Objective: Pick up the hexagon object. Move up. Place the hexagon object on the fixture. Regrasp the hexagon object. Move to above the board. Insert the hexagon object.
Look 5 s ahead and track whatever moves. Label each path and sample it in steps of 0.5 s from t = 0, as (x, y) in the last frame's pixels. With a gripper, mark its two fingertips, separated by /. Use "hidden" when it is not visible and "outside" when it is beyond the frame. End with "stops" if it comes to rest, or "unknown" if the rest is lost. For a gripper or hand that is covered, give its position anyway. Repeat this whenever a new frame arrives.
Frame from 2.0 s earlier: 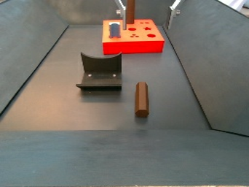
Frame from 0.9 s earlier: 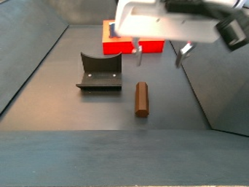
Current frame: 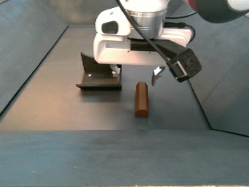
brown hexagonal peg: (142, 99) (143, 99) (144, 99) (145, 98) (146, 94) (147, 84) (150, 67) (150, 49) (138, 38) (123, 35) (110, 33)
gripper: (122, 83)/(151, 84) (127, 91)/(156, 91) (135, 91)/(148, 91) (135, 89)/(148, 89) (137, 87)/(150, 87) (138, 74)/(153, 74) (139, 60)/(155, 60) (141, 39)/(159, 39) (128, 29)/(143, 30) (115, 27)/(130, 28) (106, 27)/(120, 28)

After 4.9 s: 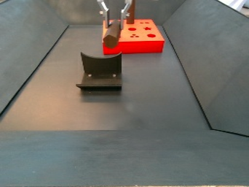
brown hexagonal peg: (113, 34) (100, 30) (99, 28) (99, 27) (99, 38) (99, 51) (100, 64) (100, 67) stops
gripper: (107, 27)/(122, 28) (96, 21)/(111, 23) (91, 18)/(106, 20) (92, 17)/(107, 18) (93, 37)/(107, 37) (93, 58)/(106, 58) (93, 59)/(106, 58) (82, 49)/(112, 49) (77, 25)/(110, 26) (80, 6)/(113, 5) (82, 6)/(114, 4)

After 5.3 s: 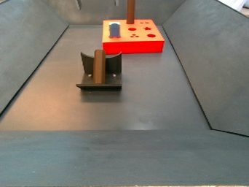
brown hexagonal peg: (100, 67) (100, 67) (100, 67) (100, 67) (100, 67) (100, 67) (100, 67) (100, 67) (100, 66) (100, 62) (95, 41)
gripper: (82, 7)/(114, 4) (81, 8)/(115, 6) (82, 7)/(116, 5) (82, 5)/(117, 4) (81, 5)/(117, 3) (85, 20)/(118, 18) (88, 42)/(118, 40) (89, 58)/(117, 56) (88, 64)/(116, 62) (95, 57)/(108, 57) (89, 37)/(103, 37)

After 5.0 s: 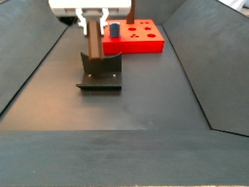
brown hexagonal peg: (95, 41) (90, 17) (91, 2) hidden hidden hidden hidden hidden (156, 9) (157, 14) (157, 20)
gripper: (89, 37)/(103, 37) (82, 14)/(98, 14) outside outside outside outside outside outside (151, 4)/(162, 5) (152, 12)/(162, 12) (152, 16)/(162, 17)

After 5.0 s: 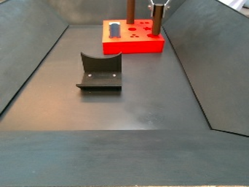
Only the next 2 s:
brown hexagonal peg: (157, 20) (156, 21) (152, 22) (150, 23) (150, 25)
gripper: (152, 16)/(162, 17) (151, 17)/(161, 18) (147, 18)/(157, 19) (145, 19)/(155, 20) (145, 21)/(155, 22)

